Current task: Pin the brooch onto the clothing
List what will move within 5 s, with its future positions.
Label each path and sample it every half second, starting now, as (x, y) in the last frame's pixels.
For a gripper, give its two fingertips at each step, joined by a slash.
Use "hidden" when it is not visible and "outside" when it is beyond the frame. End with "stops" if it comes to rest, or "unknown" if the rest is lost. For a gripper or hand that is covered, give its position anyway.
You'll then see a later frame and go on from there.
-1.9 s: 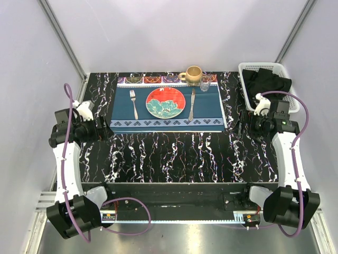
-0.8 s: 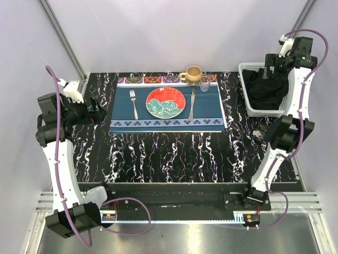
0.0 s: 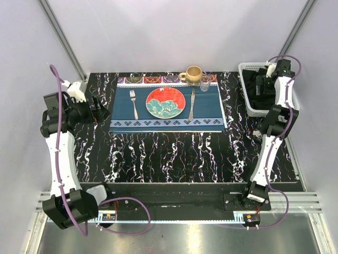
black button-up shirt: (266, 88) (266, 88) (267, 68) (221, 61) (182, 118) (169, 146) (166, 152) (165, 152) (168, 150) (184, 136) (170, 141)
robot's left gripper: (94, 113)/(110, 112) (94, 113)/(110, 112) (93, 113)/(110, 112) (93, 113)/(110, 114) (95, 116)/(112, 118) (108, 133)/(121, 146) (125, 141)/(132, 158) (142, 140)/(144, 157) (149, 134)/(148, 148) (138, 130)/(138, 130) (127, 117)/(127, 117)
robot's right gripper: (257, 96)/(272, 95) (262, 96)/(262, 96) (278, 52)/(278, 52) (229, 42)/(229, 42) (189, 95)/(189, 95) (175, 144)/(177, 139) (192, 131)/(201, 123) (190, 144)/(199, 140) (191, 141)/(191, 141) (195, 116)/(195, 116) (193, 122)/(193, 122)

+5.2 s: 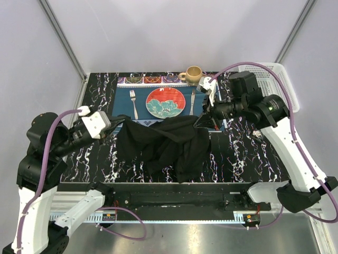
black button-up shirt: (165, 144) (160, 144) (157, 145) (156, 145) (156, 145) (155, 145) (154, 144) (155, 144) (157, 143) (161, 138) (166, 126)
robot's left gripper: (126, 117)/(126, 117) (111, 111)/(111, 111) (104, 118)/(117, 130) (153, 132)/(152, 148) (156, 137)/(154, 152) (151, 150)/(150, 152) (137, 155)/(135, 164) (157, 138)/(156, 151) (171, 141)/(169, 151) (161, 131)/(161, 131) (126, 88)/(126, 88)
robot's right gripper: (194, 124)/(194, 124) (173, 120)/(178, 115) (205, 126)/(213, 118) (219, 155)/(219, 142) (211, 159)/(209, 149) (212, 151)/(212, 151) (212, 131)/(212, 131) (211, 124)/(211, 124) (211, 123)/(211, 123) (217, 118)/(217, 118) (222, 78)/(222, 78)

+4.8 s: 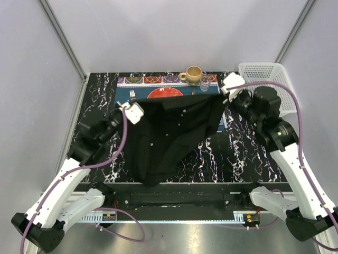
black button-up shirt: (166, 130) (167, 119) (168, 113) (172, 138) (171, 137) (169, 135) (168, 137) (168, 139) (168, 138) stops
robot's left gripper: (135, 100)/(135, 100) (113, 75)/(113, 75) (87, 85)/(87, 85) (107, 75)/(107, 75) (131, 81)/(131, 81) (135, 75)/(140, 78) (120, 70)/(132, 78) (127, 83)/(137, 90) (160, 98)/(162, 111) (163, 85)/(166, 96) (158, 64)/(163, 74)
robot's right gripper: (225, 94)/(225, 94) (228, 55)/(228, 55) (251, 63)/(251, 63) (227, 59)/(227, 59) (203, 78)/(203, 78) (200, 75)/(211, 68) (204, 77)/(216, 69) (202, 101)/(212, 95) (207, 113)/(218, 109) (211, 116)/(222, 113) (211, 114)/(222, 112)

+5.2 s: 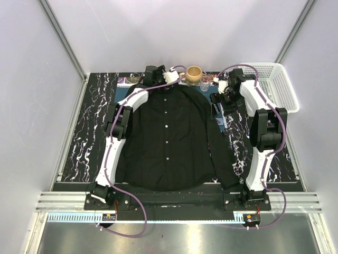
robot's left gripper: (159, 72)/(165, 84) (151, 69)/(158, 82) (134, 92)/(143, 106) (135, 106)/(143, 119) (133, 109)/(142, 121) (131, 108)/(140, 121) (131, 109)/(140, 122) (131, 109)/(141, 122) (131, 111)/(141, 123) (131, 113)/(141, 125) (130, 116)/(139, 128)
robot's right gripper: (212, 118)/(224, 116) (217, 122)/(228, 118) (228, 156)/(238, 150) (222, 160)/(230, 153) (228, 146)/(228, 146) (227, 134)/(237, 127) (238, 141)/(247, 135) (240, 143)/(240, 143) (262, 73)/(262, 73) (280, 97)/(280, 97) (274, 104)/(276, 102)

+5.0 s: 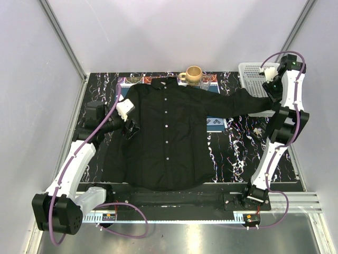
robot's left gripper: (130, 116)/(139, 128) (117, 125)/(128, 135) (108, 153)/(116, 166) (104, 156)/(111, 163) (98, 152)/(98, 152) (63, 124)/(63, 124) (53, 127)/(53, 127) (52, 118)/(62, 126) (93, 101)/(101, 105) (102, 110)/(108, 112) (102, 104)/(104, 104)
robot's right gripper: (272, 104)/(277, 102) (265, 102)/(280, 95) (226, 112)/(239, 103) (205, 132)/(216, 125) (195, 151)/(205, 145) (198, 153)/(207, 147) (198, 153)/(208, 146) (201, 152)/(210, 144) (195, 146)/(204, 139) stops

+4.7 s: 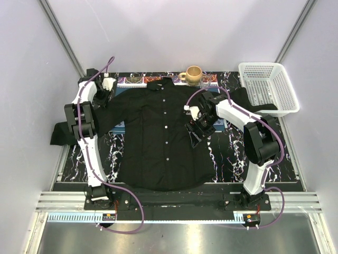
robot's left gripper: (103, 107)/(106, 108) (101, 101)/(108, 104) (101, 103)/(112, 110) (80, 127)/(91, 133) (88, 131)/(92, 135) (113, 122)/(117, 126) (80, 120)/(87, 124) (82, 135)/(87, 137) (72, 157)/(76, 158) (65, 152)/(74, 154) (101, 120)/(113, 129)
robot's right gripper: (193, 146)/(202, 140) (194, 147)/(203, 141) (203, 155)/(207, 150) (199, 159)/(203, 155) (199, 159)/(203, 154) (199, 158)/(204, 153) (198, 156)/(203, 151) (198, 155)/(203, 150) (199, 154)/(204, 150) (200, 157)/(205, 152) (197, 159)/(202, 155)

